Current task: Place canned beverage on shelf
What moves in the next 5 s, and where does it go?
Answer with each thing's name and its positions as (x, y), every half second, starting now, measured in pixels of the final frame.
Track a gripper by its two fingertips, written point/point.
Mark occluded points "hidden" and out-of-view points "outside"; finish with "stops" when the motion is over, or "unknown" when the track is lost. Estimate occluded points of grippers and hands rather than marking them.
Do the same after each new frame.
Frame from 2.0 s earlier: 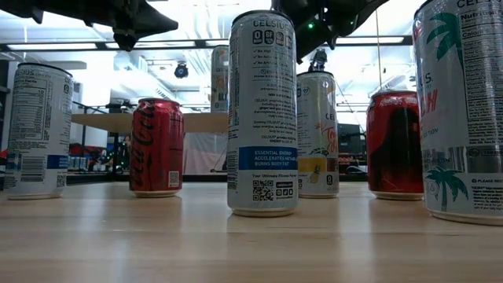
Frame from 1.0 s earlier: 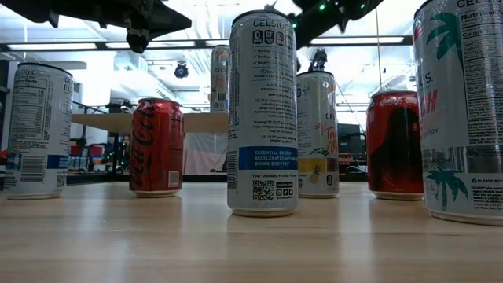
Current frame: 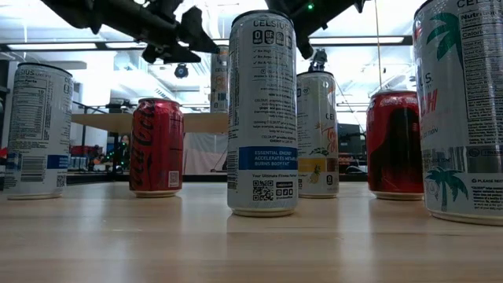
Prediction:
slim white and orange Celsius can: (222, 80) (222, 80) (222, 80) (222, 80) (212, 80) (198, 81) (186, 81) (181, 81) (175, 82) stops
robot's left gripper: (200, 59)/(218, 51) (209, 67)/(226, 60) (213, 72)/(231, 66) (213, 75)/(232, 70) (217, 77)/(232, 73) (201, 78)/(215, 77) (178, 76)/(192, 73) (170, 78)/(184, 75) (171, 79)/(184, 77) (166, 77)/(184, 73) (159, 69)/(175, 63)

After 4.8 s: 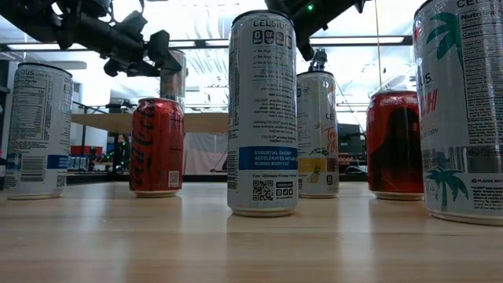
robot's left gripper: (162, 73)/(179, 68) (157, 62)/(173, 55) (160, 59)/(174, 50) (168, 65)/(178, 60) (179, 75)/(180, 74) (175, 86)/(175, 86) (171, 90)/(171, 90) (161, 94)/(161, 94) (153, 89)/(153, 89) (158, 97)/(158, 97) (161, 100)/(161, 100)

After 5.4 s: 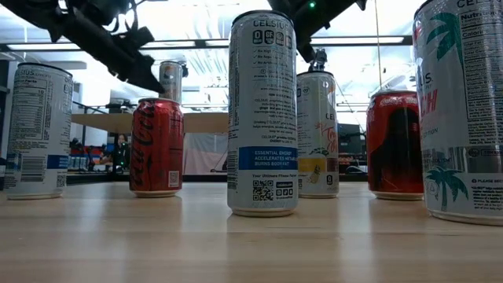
robot's left gripper: (163, 92)/(163, 92) (171, 93)/(171, 93) (172, 97)/(172, 97) (170, 74)/(170, 74) (172, 57)/(172, 57) (175, 53)/(175, 53) (177, 58)/(177, 58) (181, 24)/(181, 24) (183, 8)/(183, 8) stops
robot's right gripper: (257, 59)/(257, 59) (256, 57)/(256, 57) (256, 57)/(256, 57) (256, 57)/(256, 57) (255, 54)/(255, 54) (250, 38)/(250, 38) outside (375, 40)/(375, 40) (398, 53)/(398, 53) (387, 65)/(410, 74) (385, 94)/(411, 99)

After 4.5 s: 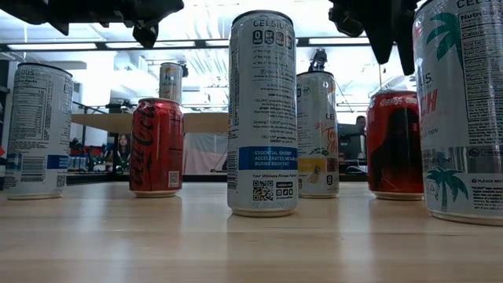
red Coca-Cola can: (396, 145) (400, 141) (404, 136) (401, 123) (367, 70) (323, 26) (293, 28) (263, 30) (241, 32) (246, 37) (250, 39)
robot's left gripper: (182, 4)/(182, 4) (182, 4)/(182, 4) (182, 5)/(182, 5) (182, 5)/(182, 5) (182, 4)/(182, 4) (182, 3)/(182, 3) (183, 3)/(183, 3) (193, 1)/outside (205, 5)/outside (215, 29)/(216, 10) (234, 38)/(241, 26)
robot's right gripper: (387, 65)/(410, 74) (385, 94)/(411, 99) (393, 125)/(410, 123) (415, 99)/(426, 95) (367, 55)/(385, 60) outside/(338, 11) outside (247, 5)/(258, 23) (249, 13)/(260, 30) (255, 20)/(268, 36) (259, 24)/(274, 40)

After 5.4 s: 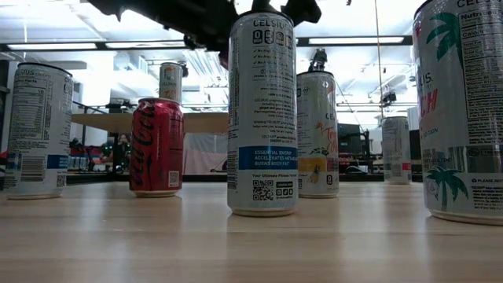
red Coca-Cola can: (251, 39) (251, 39) (220, 34) (170, 38) (142, 57) (132, 74) (127, 83) (125, 86) (123, 86) (126, 90) (131, 101)
robot's left gripper: (246, 45)/(260, 40) (250, 46)/(263, 42) (232, 41)/(243, 37) (163, 47)/(175, 39) (138, 63)/(154, 57) (124, 75)/(143, 74) (121, 89)/(140, 87) (118, 92)/(138, 92) (118, 92)/(138, 92) stops
robot's right gripper: (256, 23)/(273, 40) (254, 22)/(272, 40) outside/(276, 19) (270, 7)/(285, 17) (259, 33)/(275, 39) (252, 31)/(269, 38) stops

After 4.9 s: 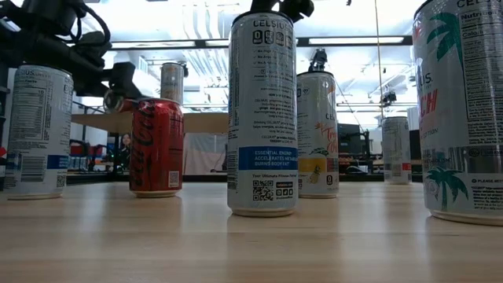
red Coca-Cola can: (130, 101) (131, 101) (131, 101) (131, 101) (131, 101) (131, 101) (131, 101) (132, 101) (128, 101) (130, 77) (145, 50)
robot's left gripper: (118, 95)/(140, 95) (120, 92)/(141, 92) (118, 60)/(138, 57) (117, 61)/(135, 62) (121, 74)/(139, 76) (129, 88)/(146, 91) (131, 95)/(147, 100) (130, 102)/(145, 108) (125, 105)/(138, 112) (119, 84)/(133, 88) (159, 16)/(166, 3)
robot's right gripper: (251, 30)/(269, 37) (251, 30)/(269, 38) (277, 12)/(288, 25) (303, 13)/(311, 25) (306, 6)/(314, 20) (306, 6)/(314, 20) (306, 6)/(314, 20) (306, 6)/(314, 20) (306, 7)/(314, 20) (306, 7)/(314, 20) outside/(260, 12)

